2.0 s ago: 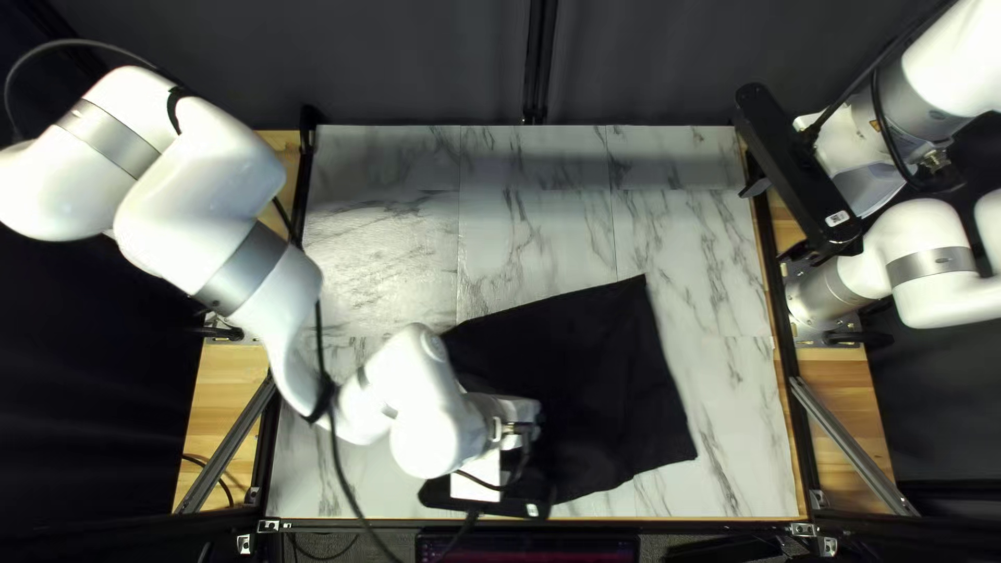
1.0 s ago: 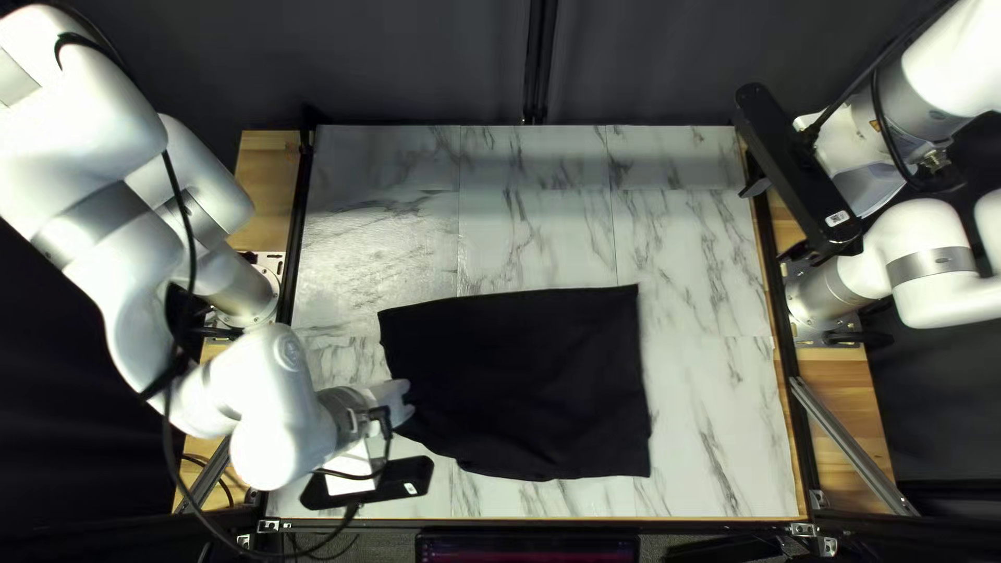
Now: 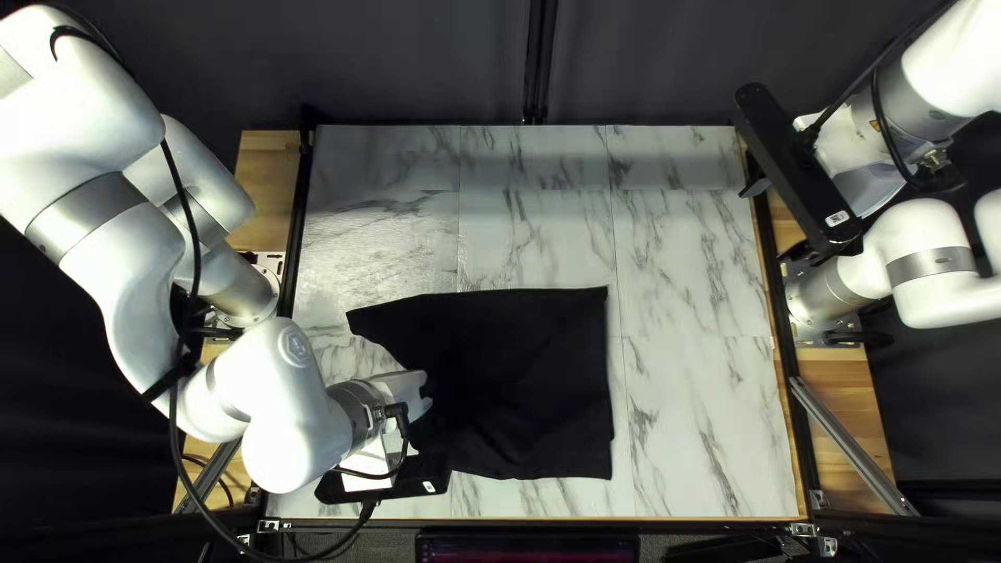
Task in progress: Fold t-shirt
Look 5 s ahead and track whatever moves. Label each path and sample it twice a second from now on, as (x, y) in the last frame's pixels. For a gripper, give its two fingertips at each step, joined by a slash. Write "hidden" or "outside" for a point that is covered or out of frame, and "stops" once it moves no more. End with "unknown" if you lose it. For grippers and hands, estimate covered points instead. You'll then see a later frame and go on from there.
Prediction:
black t-shirt: (494, 382) (505, 381) (517, 380) (537, 382) (545, 385) stops
robot's left gripper: (415, 379)/(415, 379) (443, 375)/(443, 375) (496, 378)/(496, 378) (551, 396)/(551, 396) (592, 415)/(592, 415) (630, 429)/(574, 420) (615, 407)/(557, 403) (512, 363)/(459, 376) (444, 404)/(406, 427) (479, 399)/(445, 426) (485, 399)/(452, 428)

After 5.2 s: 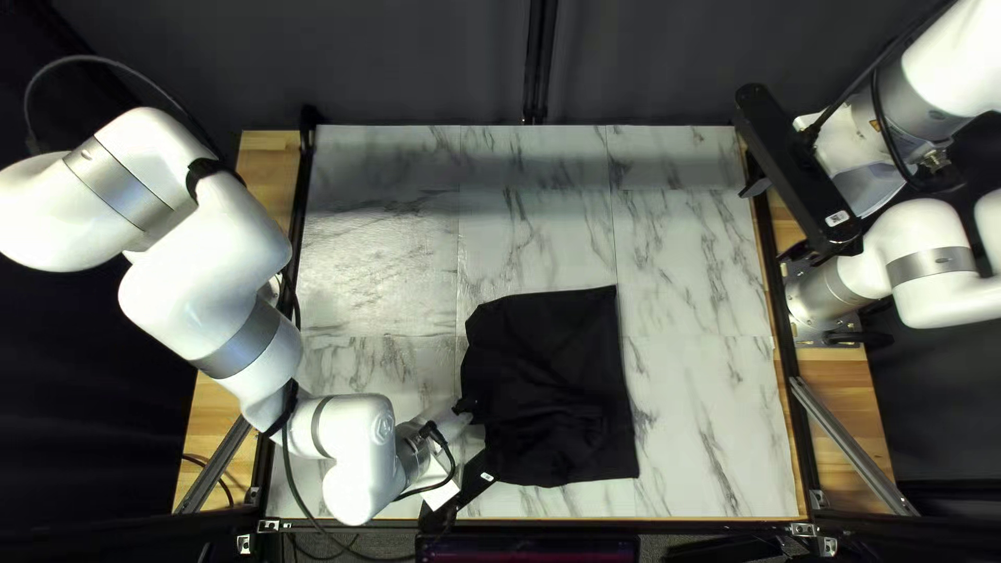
robot's left gripper: (464, 405)/(464, 405) (470, 402)/(470, 402) (505, 352)/(505, 352) (570, 309)/(570, 309) (620, 276)/(575, 303) (586, 286)/(541, 314) (468, 216)/(422, 257) (377, 146)/(333, 206) (376, 146)/(331, 205) (361, 123)/(321, 190) (328, 100)/(302, 174)

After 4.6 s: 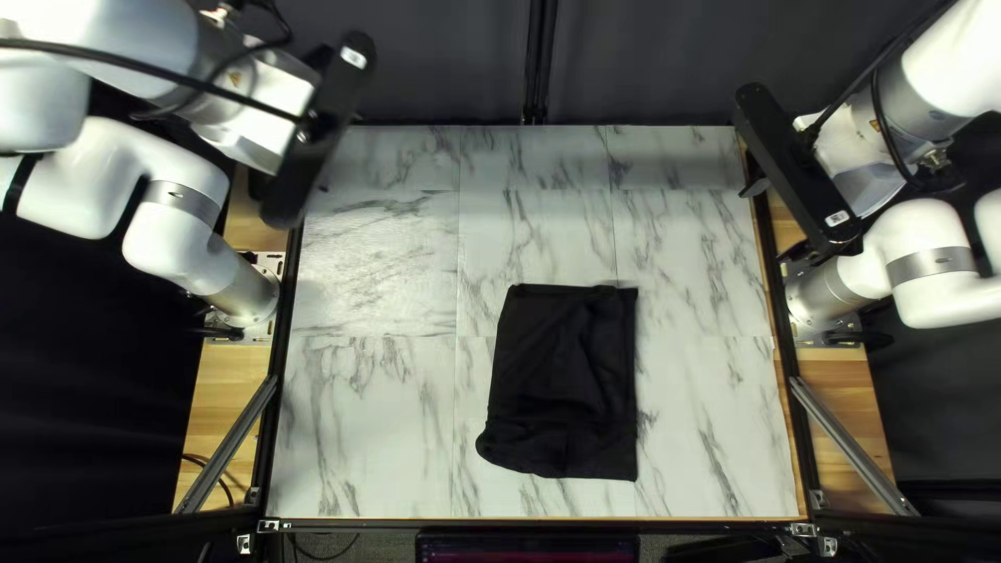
robot's left gripper: (353, 117)/(316, 186) (328, 100)/(302, 174) stops
robot's right gripper: (790, 255)/(751, 192) (790, 255)/(751, 192) (790, 255)/(751, 192) (702, 291)/(672, 232) (619, 339)/(587, 296) (611, 334)/(578, 295) (605, 331)/(571, 297) (582, 303)/(582, 303) (603, 322)/(603, 322) (627, 329)/(627, 329) (658, 351)/(623, 313)

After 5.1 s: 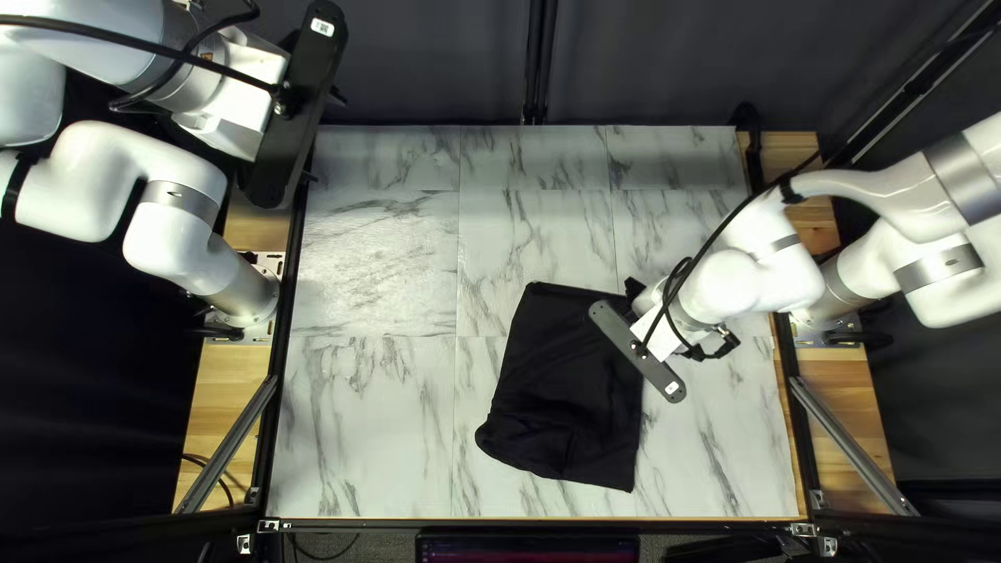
robot's right gripper: (664, 349)/(628, 310) (658, 328)/(618, 295) (652, 317)/(622, 293) (638, 301)/(638, 301) (636, 301)/(636, 301) (641, 310)/(641, 310) (666, 320)/(666, 320) (695, 351)/(654, 314) (653, 375)/(612, 334) (620, 405)/(588, 358) (613, 417)/(578, 372)

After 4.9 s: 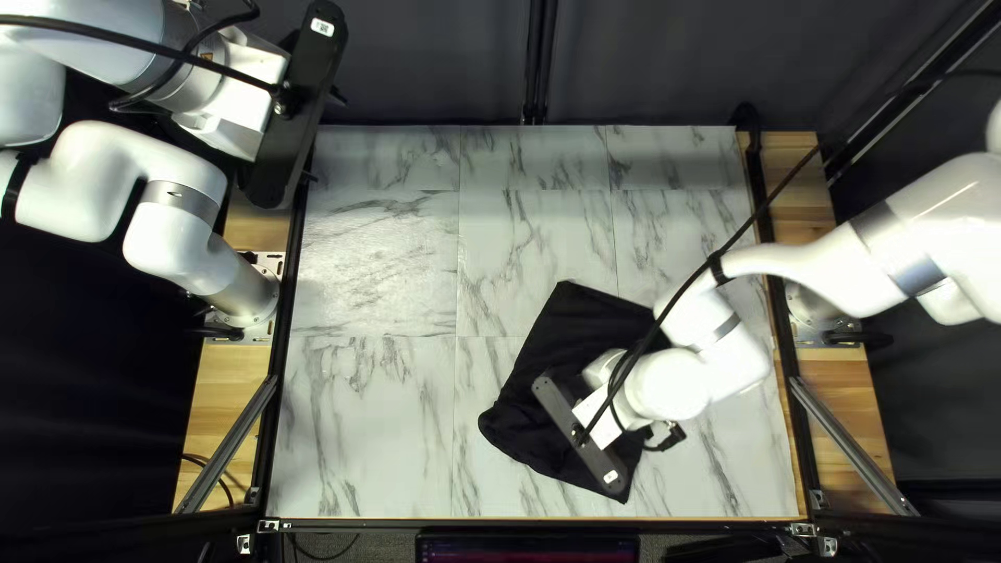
black t-shirt: (583, 391) (583, 391) (584, 394) (586, 407) (593, 418) (611, 431) (619, 439) stops
robot's right gripper: (618, 408)/(584, 363) (602, 442)/(570, 394) (583, 430)/(583, 430) (592, 471)/(592, 471) (608, 459)/(608, 459) (630, 478)/(630, 478) (679, 551)/(646, 494) (698, 550)/(661, 491) (677, 440)/(646, 386) (602, 402)/(567, 359) (582, 401)/(533, 376)

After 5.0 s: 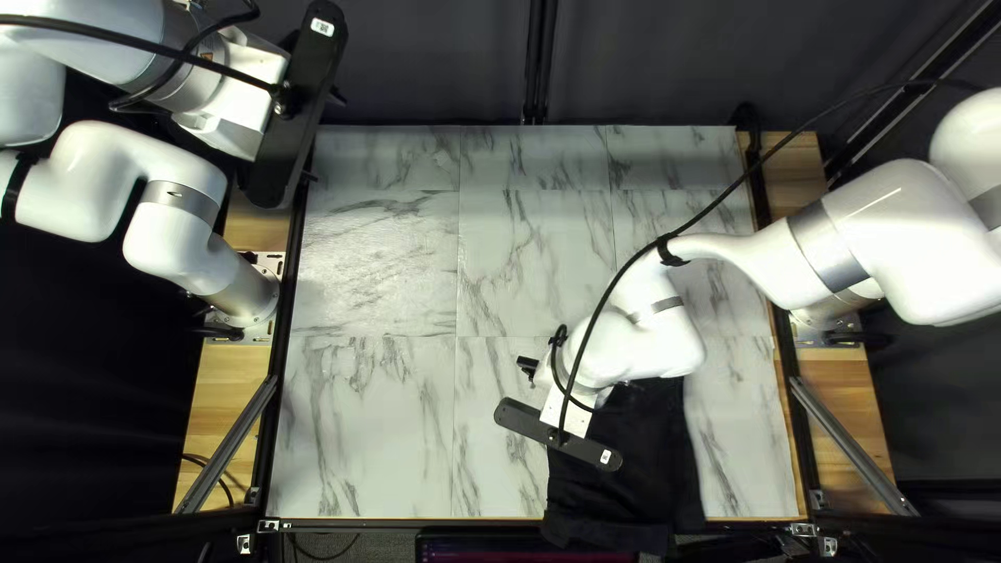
black t-shirt: (619, 439) (619, 439) (619, 439) (616, 429) (601, 386) (575, 317) (570, 295) stops
robot's right gripper: (582, 400)/(533, 377) (572, 390)/(542, 384) (563, 385)/(561, 385) (562, 376)/(562, 376) (561, 316)/(561, 316) (551, 244)/(551, 244) (571, 235)/(529, 210) (591, 328)/(552, 291) (588, 356)/(552, 316) (561, 344)/(561, 344) (572, 336)/(572, 336)

